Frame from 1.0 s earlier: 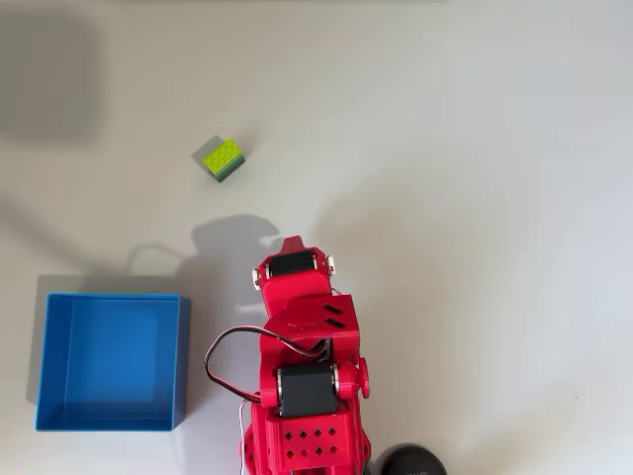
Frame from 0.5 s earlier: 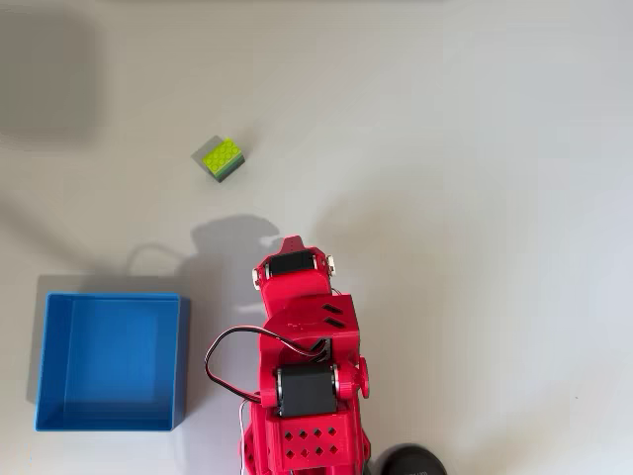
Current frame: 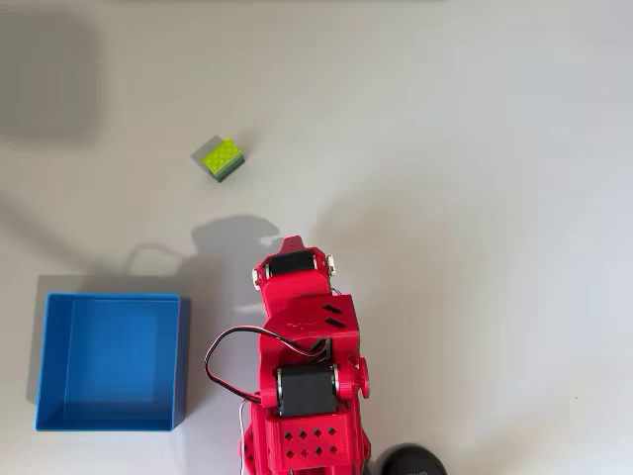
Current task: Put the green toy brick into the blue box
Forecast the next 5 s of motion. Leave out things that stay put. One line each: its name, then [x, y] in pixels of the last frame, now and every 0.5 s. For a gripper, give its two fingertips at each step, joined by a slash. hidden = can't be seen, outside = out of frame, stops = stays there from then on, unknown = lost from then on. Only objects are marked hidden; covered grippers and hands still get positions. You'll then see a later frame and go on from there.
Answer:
red robot gripper: [292, 237]/[294, 247] [292, 236]/[294, 247] [290, 230]/[292, 241] [279, 211]/[283, 226] [262, 183]/[267, 209] [244, 154]/[250, 191] [228, 143]/[237, 185] [221, 144]/[230, 178] [207, 155]/[216, 180] [177, 175]/[187, 198] [146, 195]/[159, 216]

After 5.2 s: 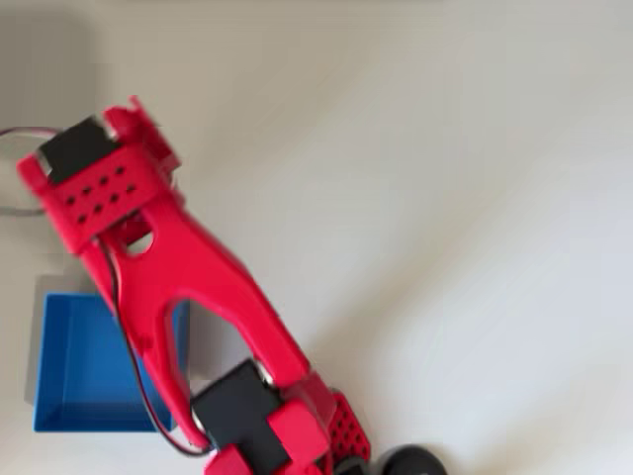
green toy brick: hidden hidden [87, 368] [101, 361] [120, 355] [135, 354] [150, 353] stops
red robot gripper: [133, 203]/[147, 224] [81, 314]/[104, 327] [72, 362]/[98, 371] [85, 355]/[115, 367] [86, 329]/[119, 345] [75, 296]/[110, 318] [64, 264]/[102, 290] [131, 259]/[158, 281] [217, 261]/[231, 277] [287, 261]/[289, 272] [288, 251]/[290, 262]

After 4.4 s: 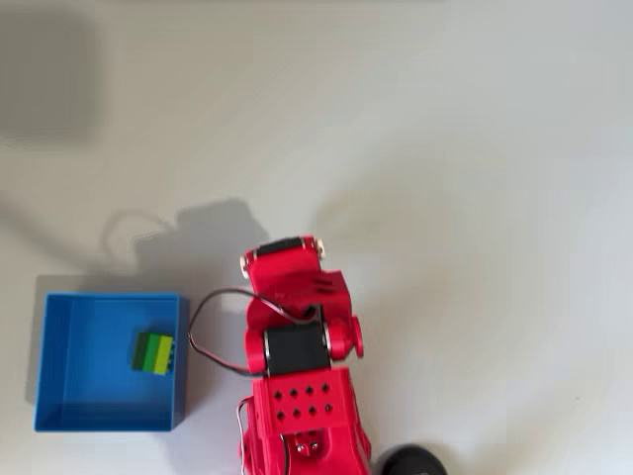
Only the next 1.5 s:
red robot gripper: [287, 263]/[289, 274] [288, 253]/[290, 264] [289, 243]/[291, 254] [290, 235]/[292, 245]

